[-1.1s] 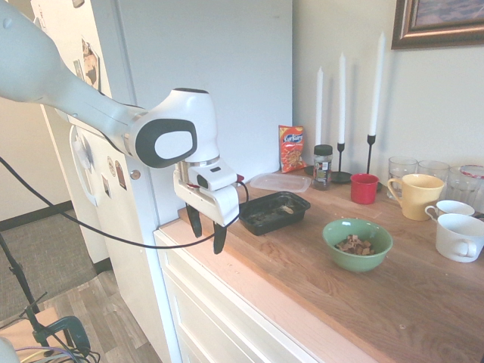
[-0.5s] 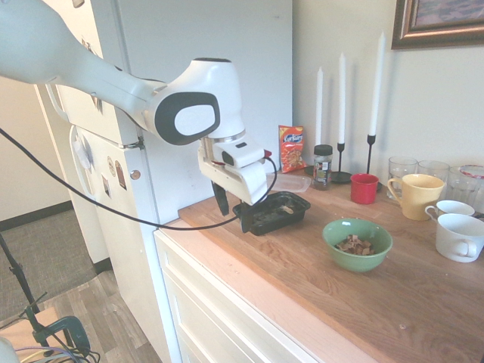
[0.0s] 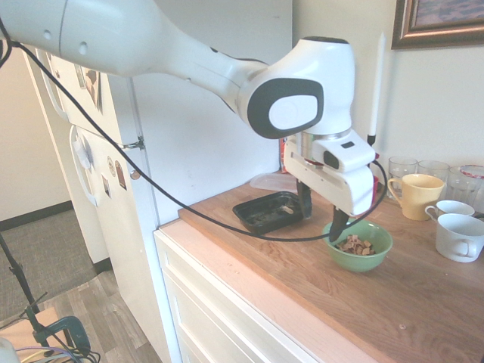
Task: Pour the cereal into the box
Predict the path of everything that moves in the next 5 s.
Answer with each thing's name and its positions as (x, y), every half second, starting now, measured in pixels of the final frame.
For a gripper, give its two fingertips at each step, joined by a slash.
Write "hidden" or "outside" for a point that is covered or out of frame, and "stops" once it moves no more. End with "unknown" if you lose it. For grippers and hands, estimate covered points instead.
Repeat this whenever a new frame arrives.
green bowl: (357, 244) (357, 244) (357, 244) (357, 245) (357, 247) (358, 249) (356, 240) (354, 231) (337, 201) (307, 190) (298, 184)
brown cereal pieces: (354, 247) (354, 247) (354, 247) (354, 247) (354, 249) (355, 250) (354, 242) (354, 233) hidden hidden hidden
robot gripper with black fingers: (307, 219)/(332, 241) (328, 237)/(353, 265) (350, 256)/(374, 289) (360, 266)/(379, 294) (363, 270)/(374, 287) (366, 274)/(369, 281) (368, 262)/(371, 268) (369, 250)/(373, 255) (355, 214)/(360, 219) (322, 194)/(327, 197) (311, 181)/(316, 182)

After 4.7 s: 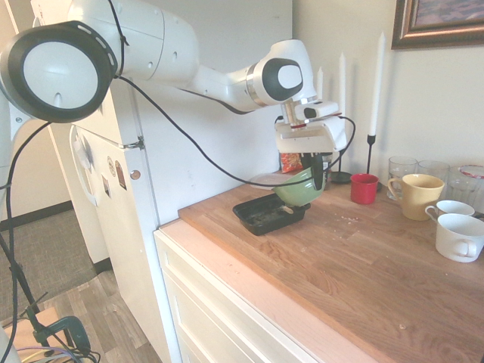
green bowl: (299, 187) (297, 181) (295, 176) (293, 171) (293, 167) (290, 168) (290, 174) (310, 194) (334, 212) (357, 230) (377, 247)
robot gripper with black fingers: (313, 188)/(318, 190) (310, 177)/(315, 177) (307, 166)/(311, 164) (303, 156)/(307, 153) (299, 149)/(303, 145) (297, 152)/(301, 148) (306, 169)/(311, 169) (329, 200)/(334, 204) (350, 223)/(355, 228) (371, 246)/(376, 253) (389, 267)/(394, 275)

